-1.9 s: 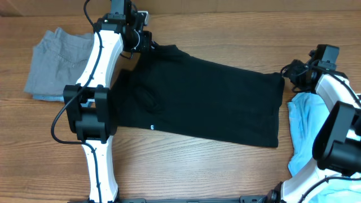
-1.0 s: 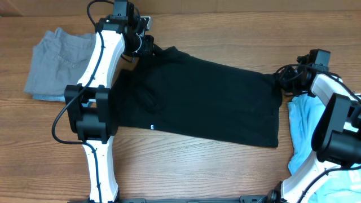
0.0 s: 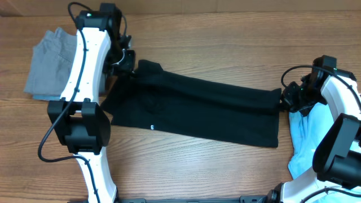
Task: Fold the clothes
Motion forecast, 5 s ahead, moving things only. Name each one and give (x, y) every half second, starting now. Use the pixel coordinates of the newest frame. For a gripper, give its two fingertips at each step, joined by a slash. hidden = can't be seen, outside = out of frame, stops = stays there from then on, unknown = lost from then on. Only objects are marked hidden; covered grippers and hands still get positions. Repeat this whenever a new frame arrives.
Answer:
robot's left gripper: (126, 77)/(126, 77) (117, 83)/(122, 83) (113, 85)/(129, 84) (141, 93)/(151, 93) (139, 99)/(139, 99) (137, 100)/(137, 100) (138, 91)/(149, 92) (169, 110)/(171, 111) (163, 114)/(173, 118) (129, 84)/(144, 84) (142, 98)/(143, 98)
robot's right gripper: (280, 107)/(280, 107) (281, 115)/(281, 116) (276, 115)/(287, 123) (269, 98)/(278, 106) (268, 96)/(278, 103) stops

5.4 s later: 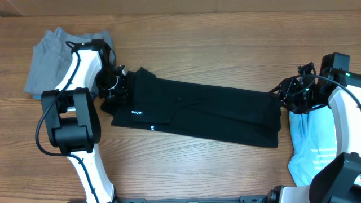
black t-shirt: (188, 108) (187, 108) (187, 108) (184, 108) (181, 108) (180, 109) (180, 109) (179, 109) (177, 108) (179, 109) (187, 110)
robot's left gripper: (128, 103)/(131, 101) (125, 86)/(134, 84) (141, 90)/(141, 90) (128, 89)/(129, 89) (129, 89)/(129, 89) (128, 89)/(128, 89) (123, 89)/(130, 86) (121, 75)/(129, 72) (111, 58)/(121, 57) stops
robot's right gripper: (268, 95)/(278, 103) (272, 96)/(281, 102) (270, 116)/(280, 124) (269, 118)/(276, 124) (261, 117)/(265, 120) (270, 126)/(271, 126) (268, 123)/(278, 132) (261, 122)/(274, 134) (251, 116)/(256, 122) (265, 125)/(265, 125) (267, 116)/(268, 116)

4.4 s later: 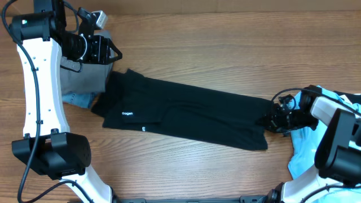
black t-shirt: (178, 109) (185, 110) (190, 110) (188, 110) (188, 110) (187, 110) (188, 110) (191, 110) (209, 109) (200, 108) (196, 108)
robot's left gripper: (110, 56)/(121, 56) (110, 57)/(121, 56) (112, 58)/(122, 57) (117, 58)/(128, 58) (117, 58)/(128, 58) (117, 60)/(128, 60) (103, 74)/(130, 75) (57, 84)/(96, 79) stops
robot's right gripper: (257, 124)/(258, 124) (275, 116)/(276, 117) (243, 111)/(244, 112) (230, 111)/(241, 117) (241, 109)/(241, 109) (226, 95)/(228, 96) (253, 107)/(263, 114) (247, 115)/(248, 115) (272, 107)/(273, 107) (238, 103)/(239, 103) (214, 105)/(222, 109)

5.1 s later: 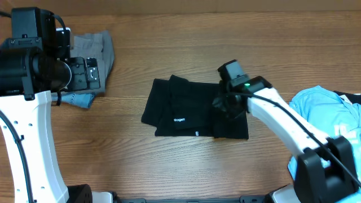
black t-shirt: (195, 108) (195, 108) (195, 108) (195, 108) (195, 108) (195, 108) (196, 108) (204, 110) (208, 112) (212, 114) (216, 114)
robot's left gripper: (55, 83)/(94, 77) (55, 83)/(94, 77) (55, 83)/(94, 77) (55, 83)/(94, 77) (54, 75)/(93, 69) (126, 71)/(151, 70) (145, 100)/(163, 97) (177, 109)/(189, 107) (182, 110)/(193, 107) (176, 115)/(187, 109) (182, 116)/(193, 110)
robot's right gripper: (217, 105)/(227, 109) (220, 89)/(220, 90) (221, 96)/(226, 99) (212, 124)/(212, 125) (213, 111)/(215, 112) (228, 109)/(231, 111) (229, 116)/(233, 118) (230, 116)/(233, 118) (239, 123)/(241, 124) (237, 122)/(237, 122) (237, 122)/(237, 122)

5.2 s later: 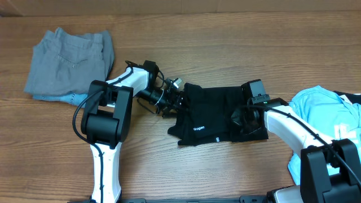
black t-shirt: (217, 114) (218, 114) (169, 104) (166, 106) (171, 106) stops
robot's left gripper: (184, 116)/(193, 110) (190, 113)/(191, 112) (141, 103)/(143, 102) (177, 102)/(187, 101) (158, 89)/(176, 86) (138, 93)/(154, 91) (145, 104)/(160, 103) (145, 105)/(159, 103) (147, 72)/(161, 72) (161, 86)/(166, 85) (131, 87)/(146, 82)
robot's right gripper: (237, 122)/(237, 122) (237, 123)/(237, 123) (245, 122)/(245, 122) (245, 121)/(245, 121) (231, 115)/(234, 116) (182, 118)/(189, 117) (200, 127)/(201, 128) (191, 93)/(200, 97) (190, 87)/(191, 87) (199, 101)/(199, 101) (192, 107)/(198, 109)

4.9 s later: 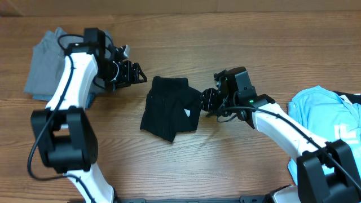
black t-shirt: (171, 108) (170, 108) (171, 108) (171, 108) (170, 108) (172, 109) (172, 111) (149, 57) (86, 30) (78, 51) (74, 60)
robot's left gripper: (131, 85)/(147, 80) (147, 120)/(154, 119) (138, 115)/(154, 110) (137, 102)/(156, 97) (138, 101)/(157, 96) (166, 101)/(175, 97) (169, 104)/(171, 103) (147, 49)/(150, 48) (62, 21)/(62, 17) (65, 58)/(65, 54) (61, 98)/(63, 80)
robot's right gripper: (194, 103)/(199, 105) (184, 123)/(189, 124) (200, 114)/(207, 117) (179, 108)/(184, 109) (181, 114)/(185, 116) (181, 114)/(185, 116) (185, 116)/(188, 117) (198, 106)/(201, 108) (204, 113)/(207, 114) (207, 119)/(210, 120) (207, 120)/(211, 121)

